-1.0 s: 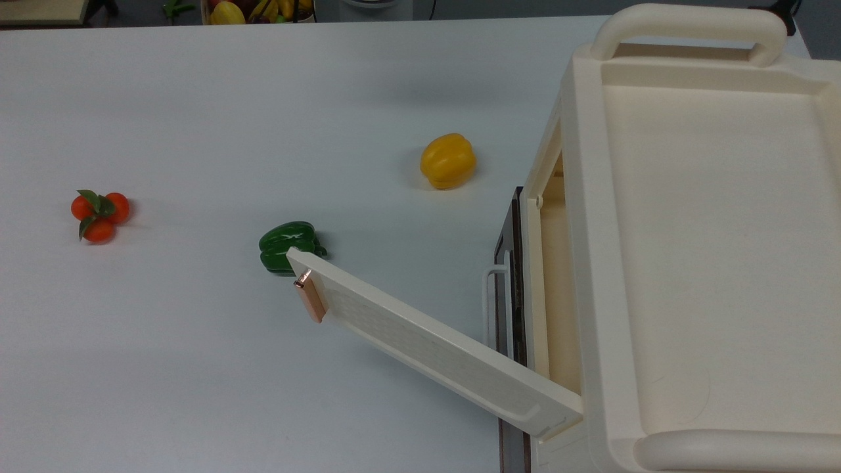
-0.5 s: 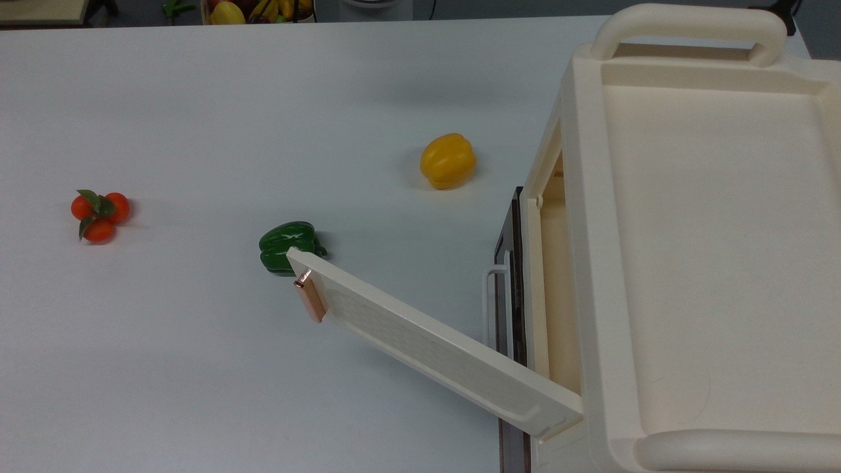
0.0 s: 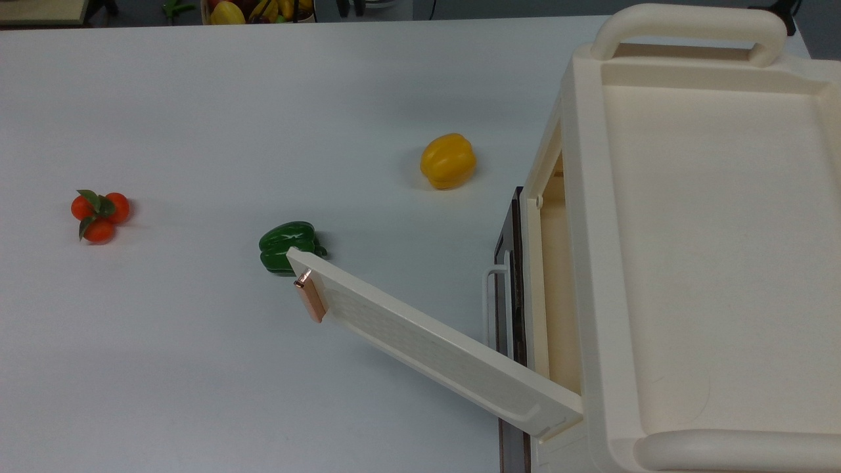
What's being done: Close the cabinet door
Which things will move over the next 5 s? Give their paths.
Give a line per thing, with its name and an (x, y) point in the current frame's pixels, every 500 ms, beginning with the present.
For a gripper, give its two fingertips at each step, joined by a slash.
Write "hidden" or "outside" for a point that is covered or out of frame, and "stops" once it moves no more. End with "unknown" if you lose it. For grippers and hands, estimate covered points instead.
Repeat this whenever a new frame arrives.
cream cabinet door with copper handle: (438, 347) (438, 347) (438, 347) (438, 347) (448, 343) (484, 329) (540, 313) (560, 309) stops
gripper: (348, 19)/(362, 18) (311, 124)/(311, 124) (214, 221)/(215, 221) (235, 289)/(236, 289) (291, 292)/(292, 292) (368, 249)/(368, 249) (478, 214)/(479, 214) (523, 184)/(524, 184) (458, 89)/(478, 87) outside outside

